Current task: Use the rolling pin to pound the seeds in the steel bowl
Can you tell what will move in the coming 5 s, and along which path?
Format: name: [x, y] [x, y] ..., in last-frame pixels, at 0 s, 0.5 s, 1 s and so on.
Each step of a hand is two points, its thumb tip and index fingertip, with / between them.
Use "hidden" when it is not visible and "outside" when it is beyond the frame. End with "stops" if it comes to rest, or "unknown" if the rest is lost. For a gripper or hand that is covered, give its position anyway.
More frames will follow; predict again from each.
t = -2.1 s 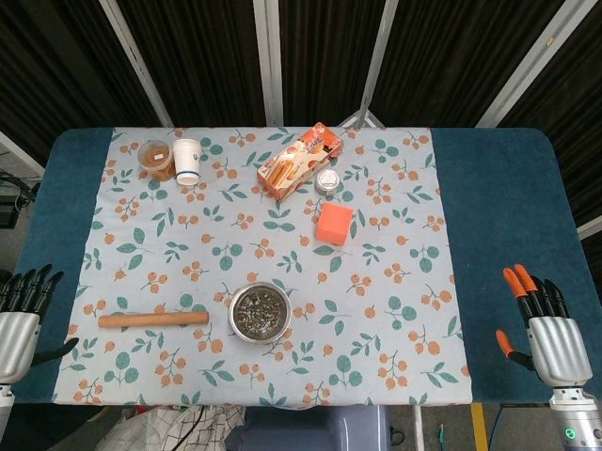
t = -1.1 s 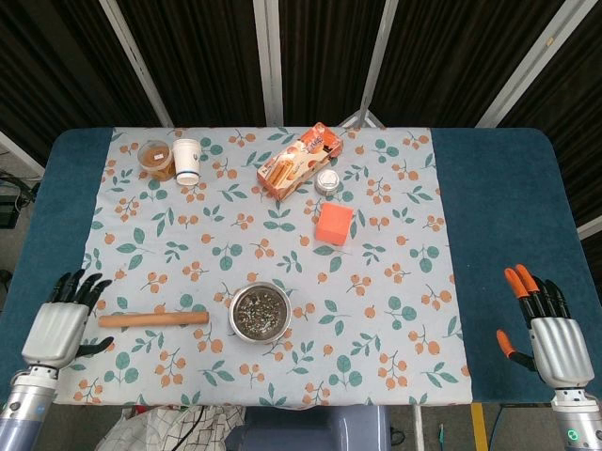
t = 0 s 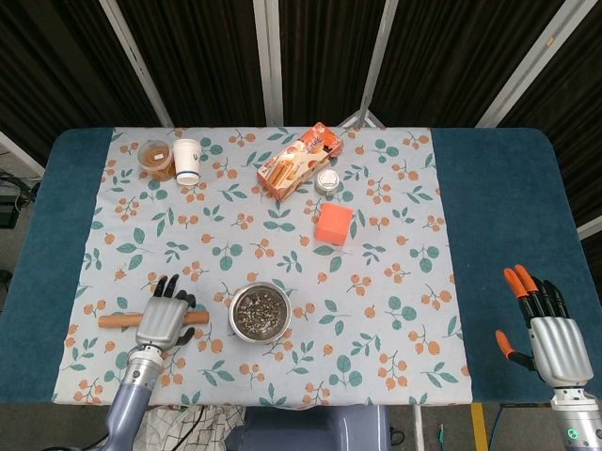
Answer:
wooden rolling pin: [153, 319] [155, 319] [165, 314] [192, 299] [232, 291] [256, 292] [265, 291] [270, 296] [269, 300] [267, 301] [264, 299]
left robot hand: [193, 330]/[194, 304] [195, 321]/[195, 304] [203, 312]/[202, 295] [220, 301]/[221, 284] [252, 299]/[256, 279] [263, 297]/[267, 275] [272, 293]/[275, 271] [278, 299]/[282, 278] [278, 304]/[283, 283] [277, 306]/[281, 285] [273, 303]/[277, 283]

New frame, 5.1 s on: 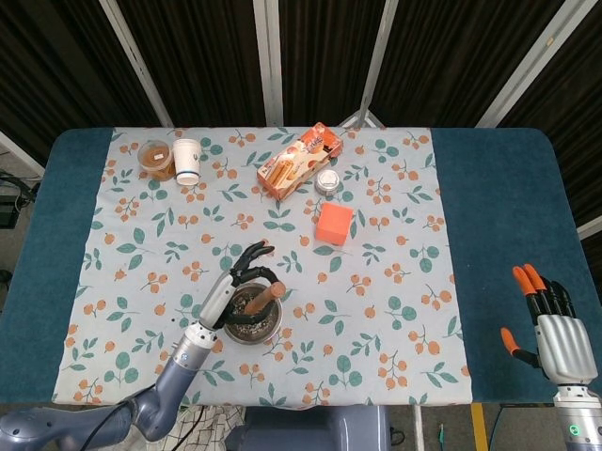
wooden rolling pin: [263, 299] [261, 302] [264, 304] [267, 302] [256, 294] [215, 271] [166, 254] [159, 267] [163, 277] [161, 273] [164, 272]
left robot hand: [272, 303]/[277, 282] [270, 305]/[274, 285] [273, 308]/[277, 287] [276, 308]/[281, 287] [267, 302]/[273, 281] [239, 280]/[243, 262] [201, 262]/[203, 245] [195, 273]/[197, 258] [198, 283]/[199, 268] [193, 284]/[198, 267] [176, 291]/[185, 248]

